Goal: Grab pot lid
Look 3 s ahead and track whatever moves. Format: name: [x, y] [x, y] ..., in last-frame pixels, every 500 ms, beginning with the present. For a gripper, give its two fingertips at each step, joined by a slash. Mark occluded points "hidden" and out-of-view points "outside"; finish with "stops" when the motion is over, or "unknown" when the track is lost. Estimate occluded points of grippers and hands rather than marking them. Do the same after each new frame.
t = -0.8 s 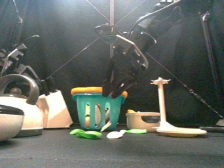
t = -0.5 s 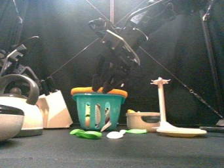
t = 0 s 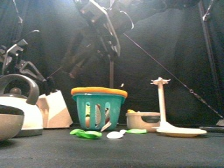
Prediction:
left gripper: [51, 93]/[45, 95] [45, 88]/[39, 90] outside outside outside outside outside
right gripper: [64, 70]/[72, 77] [1, 54]/[13, 63] outside outside outside outside outside

